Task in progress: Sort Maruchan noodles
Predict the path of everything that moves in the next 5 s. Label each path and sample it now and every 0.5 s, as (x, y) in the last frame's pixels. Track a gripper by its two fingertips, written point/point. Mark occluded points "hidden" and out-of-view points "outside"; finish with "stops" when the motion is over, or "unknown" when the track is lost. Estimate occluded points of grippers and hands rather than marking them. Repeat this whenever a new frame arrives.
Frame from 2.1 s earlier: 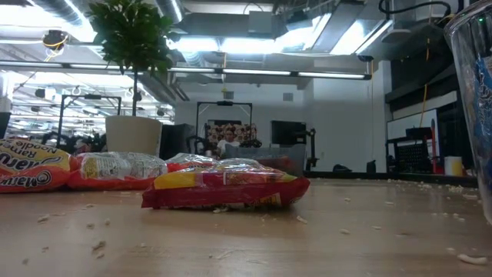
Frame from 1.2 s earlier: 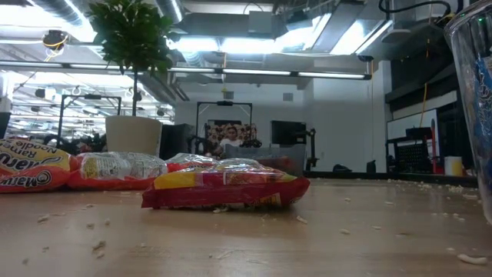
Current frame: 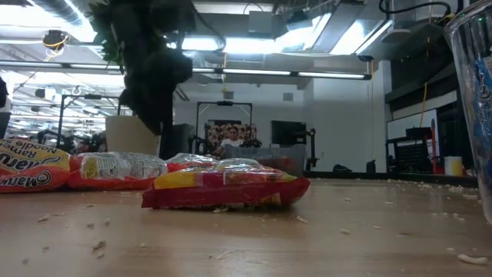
orange ramen packet with white label: (117, 171) (117, 171) (118, 171) (119, 171) (131, 165) (158, 149) (215, 117) (263, 92) (270, 103) (269, 130) (266, 142)
dark red and yellow ramen packet: (226, 189) (226, 189) (226, 189) (226, 189) (229, 189) (238, 190) (242, 190) stops
robot's left gripper: (163, 134)/(173, 128) (134, 147)/(147, 144) (115, 172)/(128, 160) (123, 177)/(136, 164) (125, 177)/(129, 174) (148, 150)/(148, 149) (215, 90)/(215, 90) (257, 72)/(257, 72) (265, 82)/(265, 82) (266, 118)/(266, 118) (260, 129)/(263, 125)

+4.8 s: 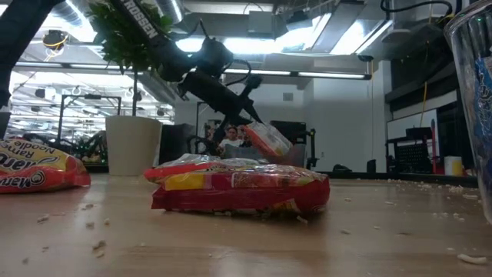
orange ramen packet with white label: (268, 142) (264, 144) (263, 147) (261, 150) stops
orange ramen packet: (188, 168) (188, 168) (188, 168) (188, 168) (188, 168) (188, 168) (189, 170) (190, 170) (191, 167) (208, 143) (254, 98)
robot's left gripper: (264, 127)/(264, 126) (257, 126)/(264, 117) (255, 119)/(262, 109) (280, 74)/(285, 61) (252, 81)/(257, 71) (211, 115)/(214, 106) (211, 149)/(211, 155) (208, 178)/(206, 192) (204, 184)/(204, 186) (239, 103)/(239, 103) (272, 34)/(272, 34)
robot's right gripper: (419, 87)/(440, 95) (419, 87)/(440, 95) (419, 87)/(440, 95) (419, 88)/(441, 96) (418, 99)/(438, 107) (409, 104)/(428, 114) (408, 104)/(427, 114) (408, 104)/(428, 114) (408, 103)/(428, 115) (408, 103)/(428, 115) (403, 99)/(422, 112)

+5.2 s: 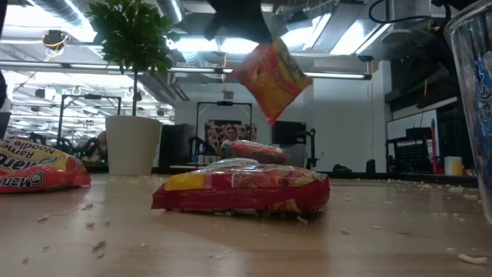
orange ramen packet: (272, 80) (272, 87) (280, 105) (282, 112) (286, 119) (288, 123) (291, 126) (293, 137) (294, 145) stops
robot's left gripper: (272, 43)/(272, 43) (268, 61)/(268, 61) (276, 80)/(276, 80) (279, 87)/(279, 87) (281, 92)/(281, 92) (286, 101)/(286, 101) (287, 98)/(287, 98) (290, 112)/(290, 112) (281, 117)/(284, 113) (295, 87)/(298, 78) outside

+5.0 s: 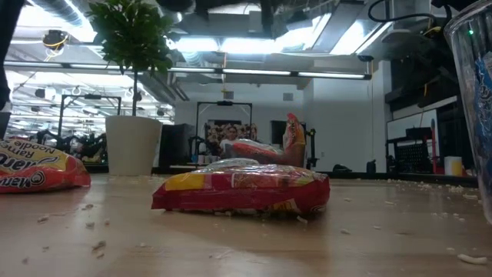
orange and yellow Maruchan packet: (32, 166) (32, 166) (32, 166) (32, 166) (33, 167) (48, 165) (103, 148) (155, 134) (206, 121) (257, 109) (260, 127)
robot's left gripper: outside outside (130, 29)/(135, 19) (38, 107)/(35, 101) (5, 145)/outside (8, 158)/(6, 158) (75, 143)/(75, 143) (195, 96)/(195, 96) (234, 75)/(234, 75) (252, 102)/(252, 102) (256, 121)/(256, 121)

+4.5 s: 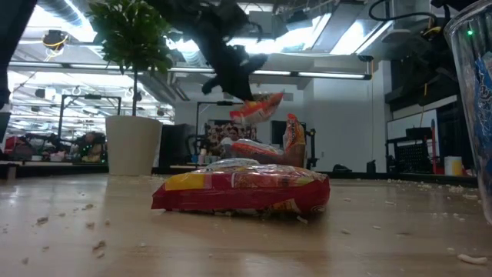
orange and yellow Maruchan packet: (257, 109) (260, 127) (263, 138) (267, 137) stops
robot's left gripper: (252, 102)/(252, 102) (256, 121)/(256, 121) (263, 132)/(266, 131) (263, 120)/(270, 116) (273, 125)/(273, 125) (271, 127)/(273, 126) (272, 87)/(276, 82) (257, 125)/(261, 122) (254, 141)/(257, 138) (241, 152)/(244, 155) (246, 160)/(248, 169)

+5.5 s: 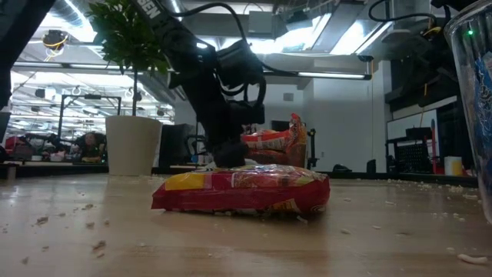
dark red Maruchan packet: (233, 169) (232, 169) (228, 168) (247, 131) (194, 72) hidden hidden (0, 15) hidden hidden hidden
robot's left gripper: (237, 174)/(241, 185) (235, 180)/(236, 181) (240, 180)/(240, 180) (262, 102)/(262, 102) (225, 29)/(225, 29) outside outside outside outside outside outside

